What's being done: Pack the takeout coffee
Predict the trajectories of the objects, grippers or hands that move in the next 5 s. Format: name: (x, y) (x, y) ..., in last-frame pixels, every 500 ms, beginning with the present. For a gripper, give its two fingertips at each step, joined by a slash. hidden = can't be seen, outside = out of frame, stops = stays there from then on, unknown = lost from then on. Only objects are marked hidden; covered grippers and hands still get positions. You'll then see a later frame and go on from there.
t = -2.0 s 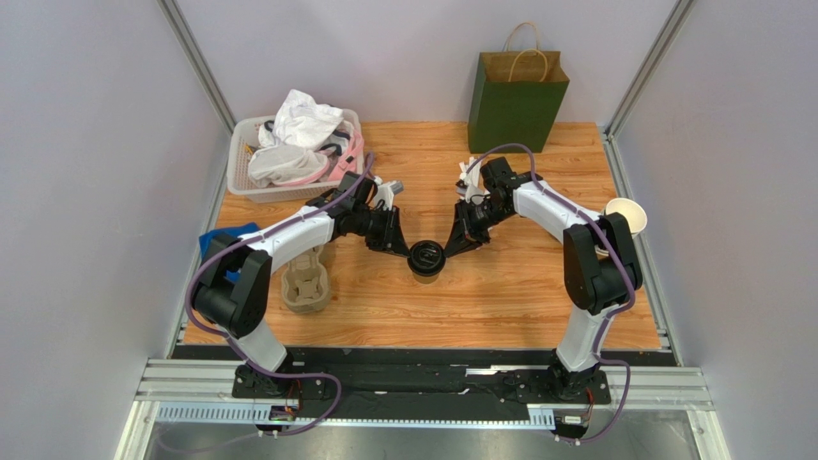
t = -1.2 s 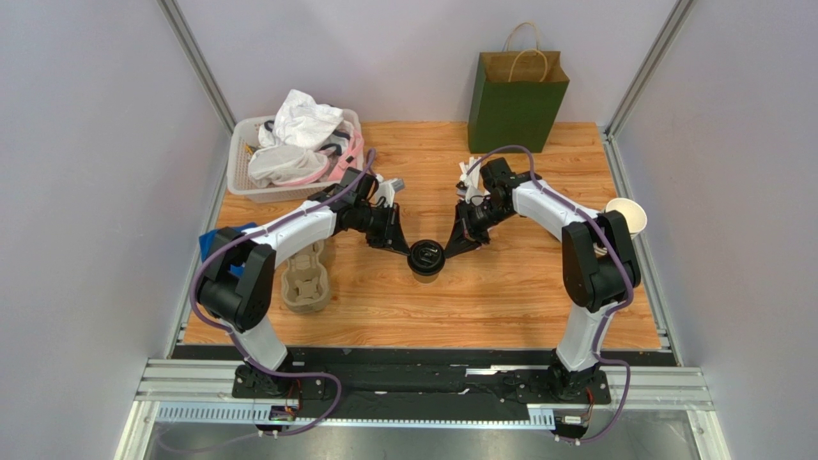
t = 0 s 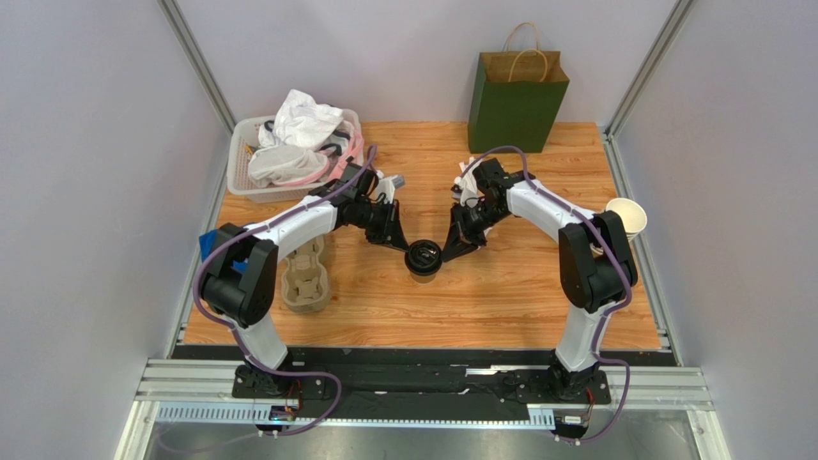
robot's left gripper: (409, 250)/(409, 250) (409, 248)/(410, 248) (409, 235)/(415, 235) (397, 262)/(401, 262) (402, 266)/(406, 266) (405, 264)/(407, 263) (406, 264)/(407, 264) (406, 264)/(407, 264) (407, 263)/(407, 263) (406, 253)/(410, 253) (403, 243)/(412, 244)

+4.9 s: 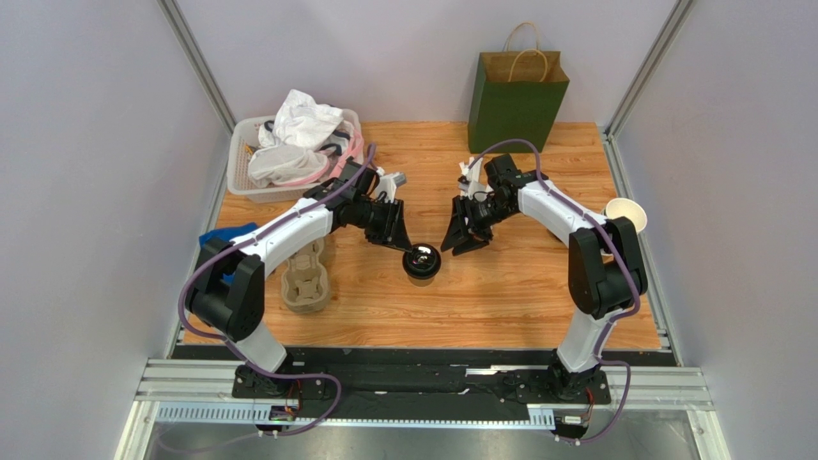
coffee cup with black lid: (422, 264) (422, 264) (422, 264) (422, 264) (418, 262) (398, 235) (370, 208) (368, 210) stops
robot's left gripper: (405, 248)/(412, 249) (373, 207)/(393, 216) (328, 190)/(351, 199) (331, 196)/(352, 205) (327, 194)/(348, 201) (302, 191)/(321, 186) (291, 203)/(311, 197) (292, 209)/(312, 203) (288, 216)/(310, 211) (301, 240)/(318, 243) (309, 247)/(322, 251)
robot's right gripper: (441, 249)/(452, 253) (439, 241)/(461, 236) (417, 267)/(440, 245) (413, 270)/(439, 246) (412, 268)/(431, 250) (387, 234)/(405, 216) (364, 216)/(382, 198) (362, 220)/(381, 199) (356, 214)/(379, 189) (403, 193)/(434, 170) (436, 225)/(468, 209)

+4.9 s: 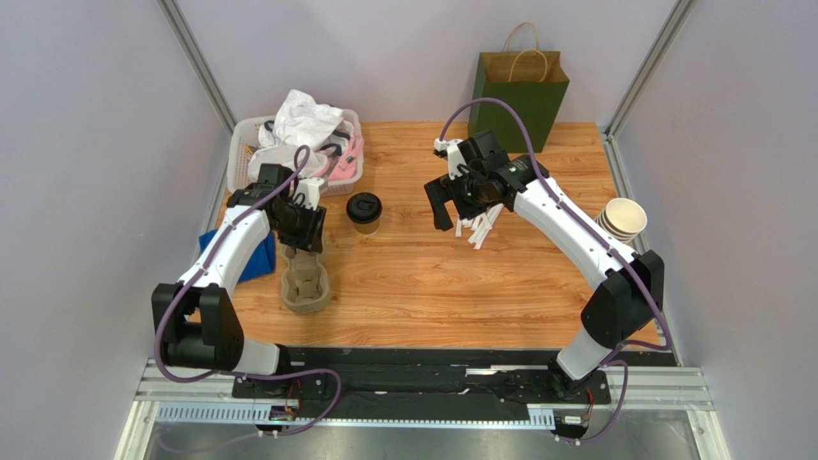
brown pulp cup carrier: (304, 267) (304, 267) (304, 267) (303, 268) (303, 268) (303, 268) (303, 268) (303, 268) (295, 262) (311, 251) (352, 276)
robot's left gripper: (308, 247)/(322, 251) (313, 245)/(323, 249) (317, 248)/(322, 250) (320, 249)/(320, 249) (311, 245)/(319, 248) (315, 248)/(323, 252) (317, 253)/(320, 254) (317, 255)/(317, 255) (310, 247)/(310, 247) (336, 230)/(336, 230) (366, 264)/(366, 264)

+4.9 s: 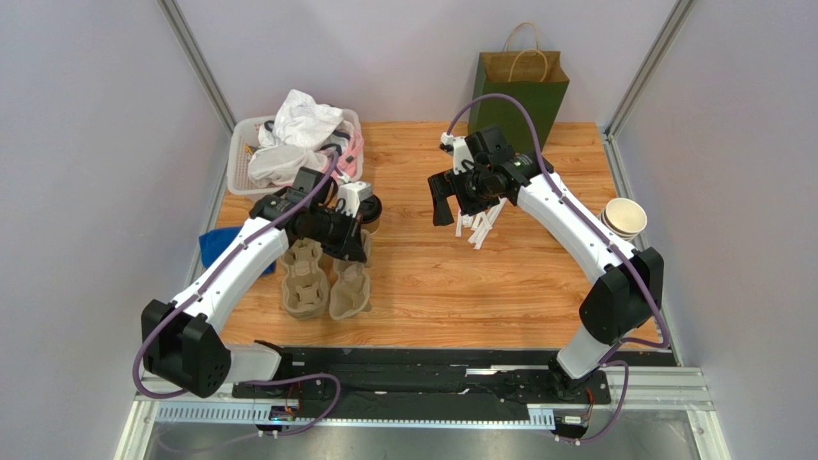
robot's left gripper: (365, 259)/(365, 259) (370, 267)/(370, 267) (362, 256)/(380, 267) (360, 222)/(378, 251) (358, 229)/(375, 256) (354, 225)/(372, 250) (347, 218)/(368, 241) (331, 201)/(356, 224) (332, 206)/(356, 229) (332, 205)/(357, 225) (328, 203)/(354, 220)
robot's right gripper: (436, 223)/(467, 210) (444, 211)/(476, 200) (485, 156)/(521, 141) (502, 108)/(538, 80) (506, 101)/(529, 69) (513, 98)/(520, 84) (520, 88)/(520, 88) (527, 73)/(552, 35) (542, 90)/(568, 58) (529, 56)/(553, 34) (529, 37)/(529, 37)

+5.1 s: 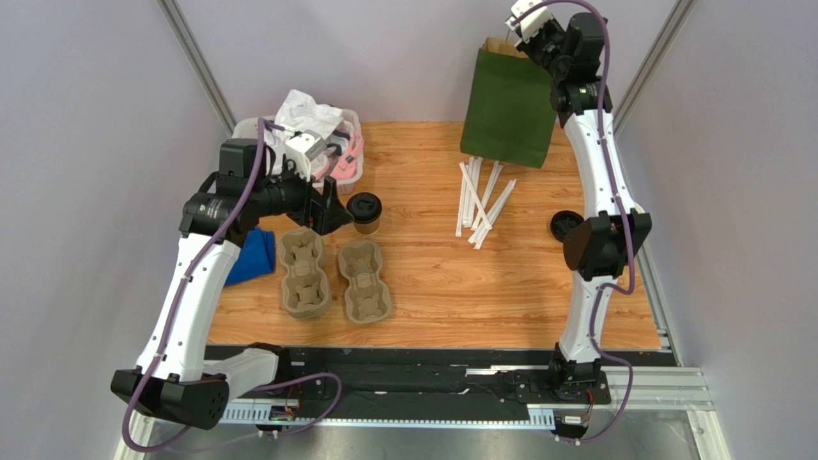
green paper bag: (510, 103) (497, 173) (489, 243) (480, 276) (474, 296) (511, 313) stops
robot's left gripper: (325, 200)/(352, 217) (302, 190)/(334, 209) (315, 208)/(341, 229) (325, 220)/(346, 238) (336, 243)/(354, 258) (340, 235)/(357, 251) (341, 233)/(357, 248) (337, 232)/(357, 246) (331, 226)/(354, 241) (337, 222)/(359, 238) (438, 191)/(443, 215)
robot's right gripper: (531, 24)/(531, 24) (533, 32)/(533, 32) (508, 189)/(508, 189) (481, 243)/(481, 243) (500, 304)/(498, 267) (545, 326)/(549, 274) (567, 278)/(603, 222) (519, 248)/(550, 213) (536, 239)/(572, 208) (540, 251)/(571, 223) (547, 253)/(560, 241)

